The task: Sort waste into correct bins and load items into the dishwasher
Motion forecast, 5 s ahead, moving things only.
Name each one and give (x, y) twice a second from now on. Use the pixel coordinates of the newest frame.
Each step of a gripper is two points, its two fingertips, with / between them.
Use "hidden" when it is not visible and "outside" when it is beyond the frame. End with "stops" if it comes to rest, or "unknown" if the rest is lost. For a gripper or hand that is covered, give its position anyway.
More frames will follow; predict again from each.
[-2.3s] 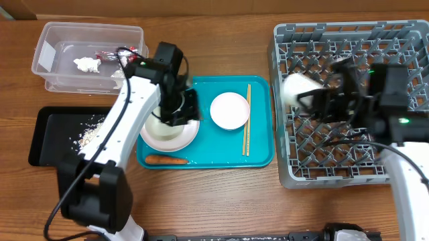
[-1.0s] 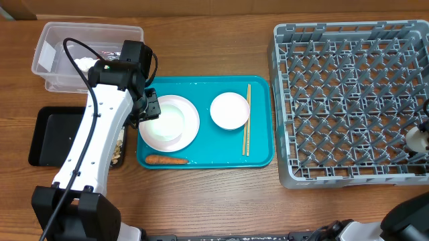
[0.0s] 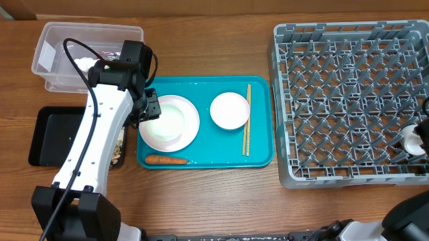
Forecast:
robot's right gripper: (417, 133)/(424, 144) (418, 138)/(421, 142) (422, 137)/(424, 141) (425, 131)/(427, 135) (420, 142)/(422, 145) (424, 137)/(427, 141) outside (417, 83)/(427, 95) (287, 86)/(302, 85) (240, 106)/(255, 103) (250, 115)/(251, 115)

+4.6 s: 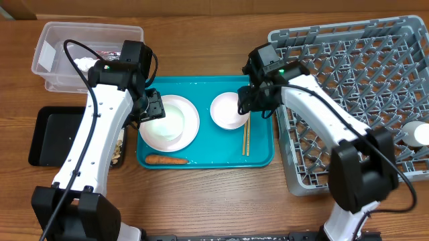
small pink bowl: (230, 110) (232, 108) (267, 76) hidden hidden hidden hidden hidden (420, 75) (401, 76) (395, 76)
robot's right gripper: (241, 108)/(256, 106) (251, 116)/(251, 116) (292, 68)/(292, 68) (406, 41)/(406, 41) outside outside outside outside outside (385, 82)/(403, 86) (319, 72)/(349, 77)

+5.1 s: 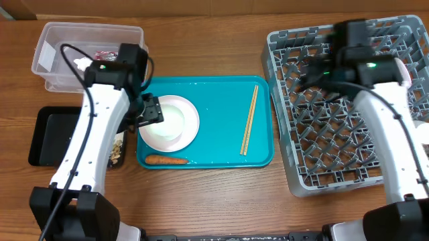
small white bowl: (164, 122) (164, 122) (164, 122) (164, 122) (167, 121) (202, 112) (276, 92) (350, 72) (390, 64) (381, 74) (370, 85)
robot's left gripper: (126, 130)/(153, 121) (83, 148)/(113, 125) (81, 150)/(110, 125) (81, 150)/(110, 125) (81, 150)/(110, 125) (81, 150)/(110, 124) (80, 147)/(109, 121) stops
robot's right gripper: (295, 76)/(324, 80) (201, 98)/(225, 91) (170, 127)/(191, 119) (179, 125)/(191, 122) (186, 123)/(186, 123) (213, 99)/(213, 99) (359, 31)/(359, 31) (413, 55)/(413, 55) (398, 73)/(398, 73) (389, 78)/(389, 78) (381, 93)/(383, 93)

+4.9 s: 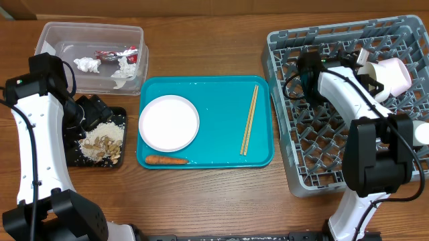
small white bowl: (373, 82) (356, 96) (349, 99) (349, 99) (349, 99) (349, 99) hidden hidden hidden hidden hidden
pink plate: (169, 123) (169, 123) (169, 123) (169, 123) (169, 123) (178, 123) (223, 104) (290, 74) (357, 43) (358, 46) (342, 57)
robot's right gripper: (383, 89)/(384, 89) (351, 98)/(364, 99) (323, 92)/(353, 100) (218, 91)/(248, 88) (189, 122)/(210, 116) (206, 123)/(210, 122) (228, 112)/(228, 112) (286, 50)/(286, 50) (383, 51)/(383, 51) (362, 60)/(362, 60) (339, 62)/(340, 62)

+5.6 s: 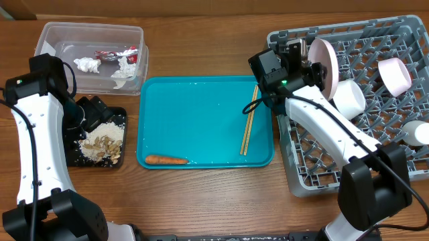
wooden chopstick: (249, 120) (249, 120) (249, 120) (249, 120) (249, 120) (248, 120) (245, 119) (246, 121) (265, 109) (295, 117) hidden
wooden chopstick: (251, 120) (251, 120) (251, 120) (251, 120) (252, 121) (256, 121) (265, 122) stops
robot's right gripper: (304, 77)/(325, 73) (248, 92)/(270, 91) (231, 120)/(251, 120) (228, 129)/(247, 131) (229, 129)/(248, 131) (231, 133)/(251, 135) (241, 135)/(245, 136) (247, 140)/(248, 140) (280, 115)/(280, 115) (306, 129)/(308, 129) (295, 136)/(308, 133)

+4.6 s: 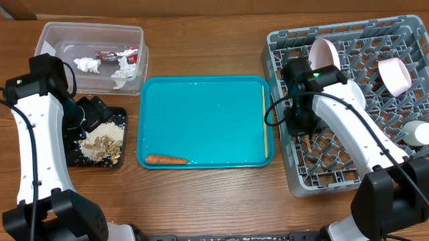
robot's right gripper: (306, 133)/(308, 132) (296, 136)/(307, 134) (276, 104)/(290, 102) (229, 88)/(261, 82) (238, 109)/(269, 109) (241, 125)/(270, 125) (242, 130)/(270, 131) (242, 134)/(270, 134) (232, 141)/(259, 139) (241, 135)/(263, 137) (248, 139)/(259, 141)

